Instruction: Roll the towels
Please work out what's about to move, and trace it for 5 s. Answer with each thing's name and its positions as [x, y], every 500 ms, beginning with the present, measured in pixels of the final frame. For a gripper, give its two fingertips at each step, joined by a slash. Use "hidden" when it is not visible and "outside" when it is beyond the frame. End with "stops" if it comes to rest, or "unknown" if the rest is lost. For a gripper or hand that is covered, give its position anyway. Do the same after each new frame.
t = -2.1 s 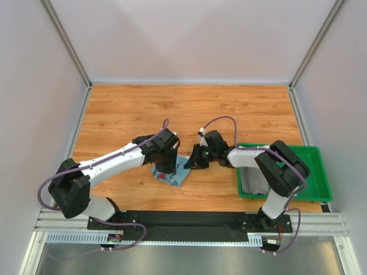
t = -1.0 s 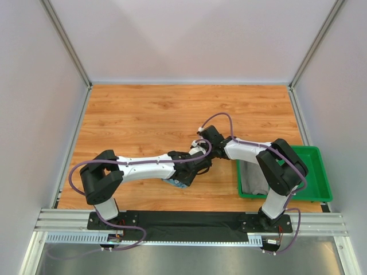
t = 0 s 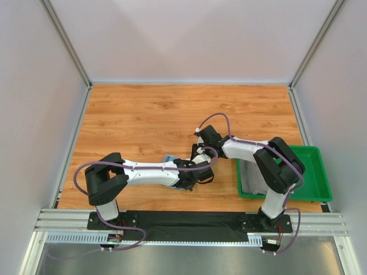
blue patterned towel: [177, 172] [172, 177] [169, 180] [167, 181] [166, 182] [170, 176] [179, 168] [184, 170] [185, 170] stops
robot's left gripper: [185, 182]/[185, 182] [181, 184]/[181, 184] [177, 188]/[177, 188] [175, 188]/[175, 188] [174, 189]/[174, 189] [171, 184]/[173, 184] [168, 177]/[174, 179] [184, 175]/[191, 179] [186, 176]/[196, 182] [187, 179]/[194, 182] [194, 178]/[194, 178]
robot's right gripper: [188, 170]/[189, 171] [192, 164]/[201, 168] [190, 167]/[196, 170] [180, 173]/[183, 175] [172, 174]/[174, 176] [175, 172]/[176, 172] [191, 165]/[191, 165] [191, 167]/[192, 167] [193, 167]/[194, 168] [193, 166]/[194, 166] [201, 159]/[206, 161]

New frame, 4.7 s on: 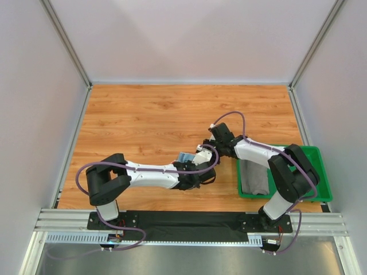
blue patterned towel: [188, 168] [186, 172] [177, 176] [171, 178] [168, 179] [166, 179] [171, 176] [182, 170] stops
robot's left gripper: [193, 178]/[193, 179] [190, 181]/[190, 181] [178, 183]/[178, 183] [172, 185]/[172, 185] [169, 186]/[169, 186] [168, 186]/[168, 186] [161, 183]/[167, 180] [168, 171]/[180, 174] [181, 174]/[191, 180] [185, 175]/[195, 181] [180, 176]/[191, 182]
robot's right gripper: [196, 164]/[199, 165] [209, 152]/[217, 157] [211, 152]/[219, 156] [198, 155]/[204, 159] [179, 174]/[186, 176] [169, 177]/[174, 177] [176, 172]/[176, 172] [188, 169]/[189, 169] stops

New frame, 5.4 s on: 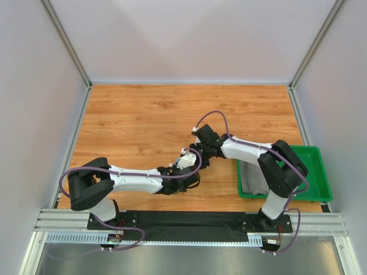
blue patterned towel: [183, 168] [184, 168] [178, 169] [174, 170] [172, 170] [171, 170] [200, 150] [247, 142] [265, 144] [261, 149] [257, 153]
green plastic tray: [283, 172] [283, 172] [283, 172] [283, 172] [283, 172] [283, 172] [283, 172] [283, 172] [272, 171] [254, 170] [236, 169]
large grey rolled towel: [258, 173] [258, 173] [258, 173] [258, 173] [258, 173] [258, 173] [258, 173] [258, 173] [251, 172] [240, 170] [228, 168]
small grey rolled towel: [245, 174] [245, 174] [245, 174] [245, 174] [245, 174] [245, 174] [245, 174] [245, 174] [237, 172] [222, 169] [208, 165]
robot's left gripper: [178, 180]/[183, 182] [178, 180]/[183, 181] [175, 180]/[178, 179] [173, 183]/[176, 181] [169, 181]/[173, 180] [170, 182]/[174, 181] [173, 176]/[183, 176] [203, 163]/[213, 165] [237, 172]/[247, 177] [237, 167]/[237, 167] [193, 162]/[193, 162]
robot's right gripper: [187, 170]/[190, 171] [195, 161]/[204, 164] [195, 161]/[203, 165] [177, 170]/[186, 174] [169, 168]/[179, 172] [168, 171]/[170, 172] [188, 159]/[189, 159] [260, 140]/[261, 140] [270, 148]/[272, 149] [268, 149]/[269, 150] [261, 153]/[262, 154]

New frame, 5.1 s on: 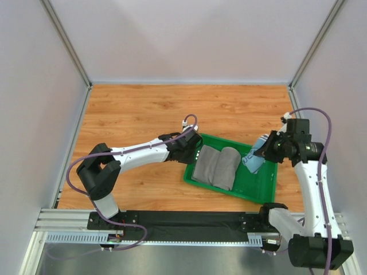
blue patterned towel: [257, 154] [239, 172] [221, 167] [213, 165] [218, 168] [222, 170] stops
large grey rolled towel: [227, 168] [221, 167] [209, 162] [202, 160] [205, 160] [207, 160] stops
small grey rolled towel: [206, 164] [202, 163] [196, 160] [193, 158] stops
robot's left gripper: [190, 161]/[190, 161] [186, 159]/[186, 159] [187, 159]/[187, 159] [187, 159]/[187, 159] [187, 159]/[187, 159] [187, 159]/[187, 159] [176, 165]/[185, 167] [169, 158]/[180, 159] [141, 147]/[154, 149] [108, 152]/[125, 151] [96, 152]/[110, 147]
robot's right gripper: [256, 155]/[258, 155] [240, 173]/[241, 173] [217, 167]/[218, 167] [209, 167]/[212, 168] [214, 170]/[226, 172] [219, 167]/[233, 169] [221, 162]/[236, 164] [225, 155]/[240, 157] [225, 152]/[241, 152] [226, 153]/[241, 151] [221, 157]/[236, 154]

